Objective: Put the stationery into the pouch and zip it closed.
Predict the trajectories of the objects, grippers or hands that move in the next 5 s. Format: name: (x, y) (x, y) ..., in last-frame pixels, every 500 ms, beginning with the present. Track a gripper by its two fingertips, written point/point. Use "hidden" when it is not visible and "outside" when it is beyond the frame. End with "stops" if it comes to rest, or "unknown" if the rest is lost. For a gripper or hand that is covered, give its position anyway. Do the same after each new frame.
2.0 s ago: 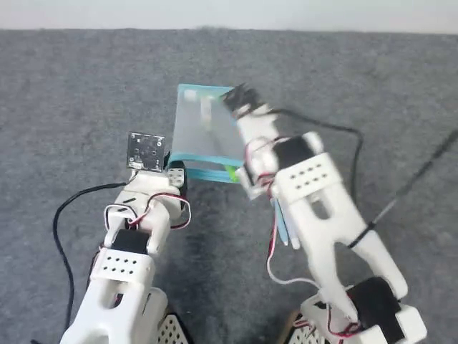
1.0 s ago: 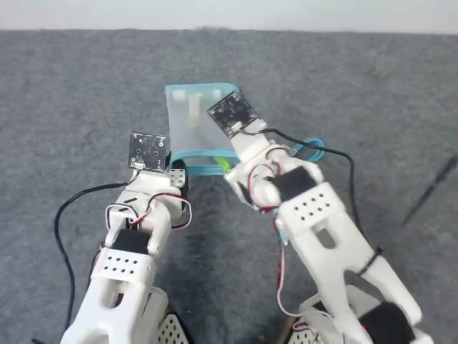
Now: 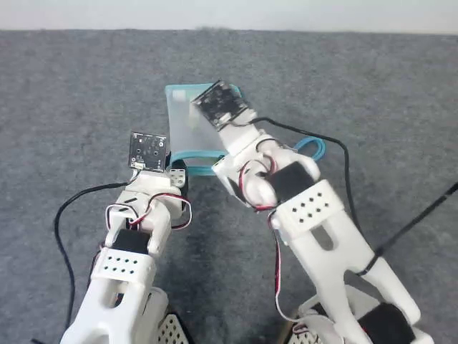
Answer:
translucent blue-trimmed zip pouch: (209, 129) (211, 131) (214, 133) (216, 135) (218, 134) (217, 134) (218, 134) (212, 129) (206, 125) (203, 129) (203, 129)
green pen: (205, 133) (211, 135) (218, 136) (220, 138) (223, 140) (223, 138) (226, 135) (223, 129) (220, 122) stops
right gripper: (221, 165)/(236, 156) (224, 169)/(239, 159) (228, 173)/(242, 163) (240, 173)/(255, 164) (238, 180)/(251, 171) (230, 181)/(242, 173) (222, 183)/(233, 176) (226, 169)/(237, 164) (231, 155)/(241, 152) (269, 188)/(285, 181) (280, 213)/(294, 207)

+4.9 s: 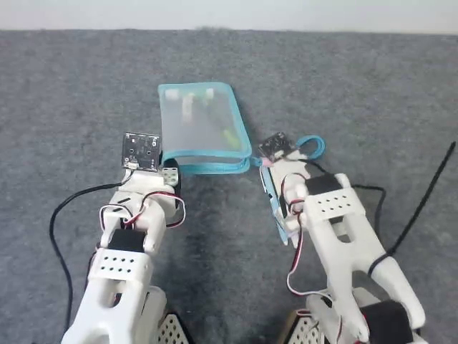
cream and lilac pen: (283, 205) (283, 205) (293, 199) (303, 194) (293, 198) (278, 205) (283, 242) (270, 262) (270, 264) (270, 266) (283, 246)
right gripper: (280, 212)/(295, 206) (283, 214)/(290, 211) (295, 212)/(302, 209) (307, 210)/(315, 206) (293, 207)/(300, 202) (271, 204)/(278, 199) (259, 179)/(267, 176) (281, 209)/(296, 201) (273, 253)/(284, 242) (270, 271)/(277, 262) (284, 250)/(289, 245)

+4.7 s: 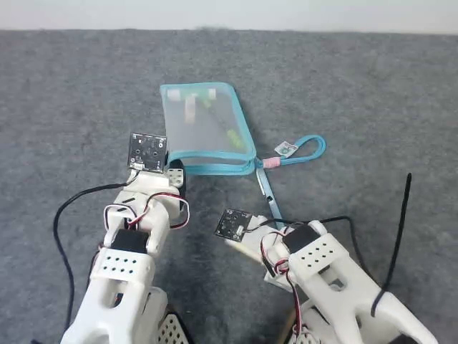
translucent blue-trimmed zip pouch: (206, 130) (206, 130) (206, 130) (206, 130) (206, 130) (210, 130) (219, 131) (223, 133) (226, 134) stops
green pen: (222, 123) (222, 123) (222, 123) (222, 123) (222, 123) (225, 123) (234, 125) (238, 126) (242, 128) stops
cream and lilac pen: (269, 266) (293, 232) (317, 198) (336, 172) (336, 174) (331, 172) (313, 166) (295, 173) (278, 181) (267, 197) (259, 205)
left gripper: (167, 152)/(175, 161) (167, 152)/(175, 161) (167, 152)/(175, 161) (167, 152)/(175, 161) (167, 152)/(175, 161) (171, 153)/(178, 161) (180, 155)/(188, 163) (183, 155)/(190, 164) (185, 156)/(192, 164) stops
right gripper: (271, 271)/(276, 265) (293, 235)/(299, 231) (315, 200)/(322, 197) (332, 173)/(342, 170) (331, 180)/(347, 176) (331, 192)/(342, 189) (321, 190)/(328, 186) (307, 198)/(314, 194) (293, 207)/(300, 202) (283, 220)/(289, 215) (273, 222)/(279, 216)

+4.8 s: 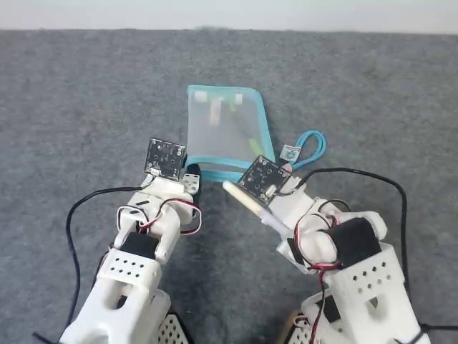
translucent blue-trimmed zip pouch: (228, 135) (225, 133) (222, 130) (219, 128) (223, 133) stops
green pen: (245, 129) (242, 127) (239, 124) (235, 122) (239, 127) stops
cream and lilac pen: (265, 216) (251, 189) (238, 162) (225, 135) (230, 131) stops
light blue pen: (273, 206) (273, 206) (273, 206) (273, 206) (273, 206) hidden hidden hidden (281, 210) (342, 208) (291, 176)
right gripper: (280, 232)/(285, 226) (263, 208)/(270, 202) (246, 183)/(255, 177) (230, 159)/(240, 153) (237, 177)/(253, 168) (261, 227)/(277, 217) (273, 229)/(288, 221) (277, 229)/(288, 224) (284, 229)/(291, 226) (346, 230)/(353, 228) (303, 209)/(311, 205)

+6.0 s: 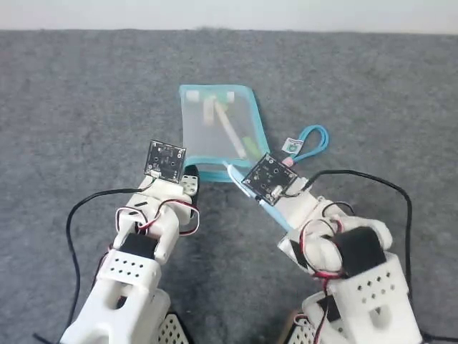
translucent blue-trimmed zip pouch: (224, 133) (224, 133) (224, 133) (223, 132) (221, 131) (219, 131) (217, 132) (216, 134) (214, 135) (213, 134) (210, 130)
green pen: (239, 128) (239, 128) (239, 128) (238, 127) (237, 126) (235, 126) (232, 128) (231, 129) (230, 131) (229, 131) (227, 127)
cream and lilac pen: (230, 131) (230, 131) (230, 131) hidden hidden hidden (224, 130) (224, 131) (223, 132) (223, 131) (219, 128)
light blue pen: (263, 201) (255, 188) (260, 212) (242, 189) (224, 166) (215, 153) (220, 153) (220, 154) (217, 151) (216, 150) (214, 144)
right gripper: (279, 223)/(285, 217) (278, 220)/(283, 215) (283, 236)/(288, 229) (258, 208)/(264, 202) (232, 181)/(239, 175) (221, 169)/(230, 162) (233, 181)/(245, 172) (238, 185)/(253, 169) (238, 191)/(256, 164) (242, 200)/(259, 169) (239, 184)/(255, 160)

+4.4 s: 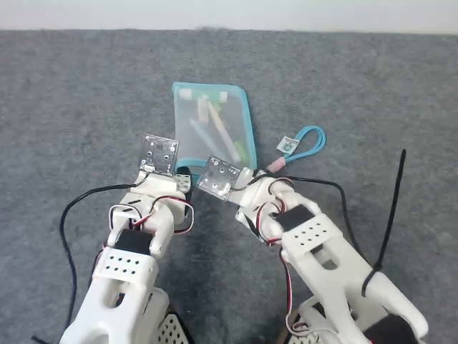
translucent blue-trimmed zip pouch: (214, 135) (210, 131) (220, 138) (228, 146) stops
green pen: (230, 132) (227, 128) (239, 137) (247, 147) (246, 150) (246, 150) (246, 150) (246, 150) (246, 149) stops
cream and lilac pen: (223, 132) (220, 129) (233, 138) (242, 147) (241, 148) (241, 148) (241, 148) (241, 148) (241, 147) stops
light blue pen: (217, 151) (215, 146) (224, 156) (229, 164) (227, 165) (227, 165) (227, 165) (227, 165) (227, 164) (227, 158) (227, 157)
right gripper: (243, 204)/(260, 171) (240, 188)/(256, 162) (242, 193)/(258, 169) (242, 204)/(256, 177) (239, 208)/(254, 178) (243, 211)/(258, 186) (241, 219)/(251, 204) (221, 220)/(228, 212) (218, 203)/(224, 198) (265, 190)/(273, 186) (382, 190)/(390, 190)

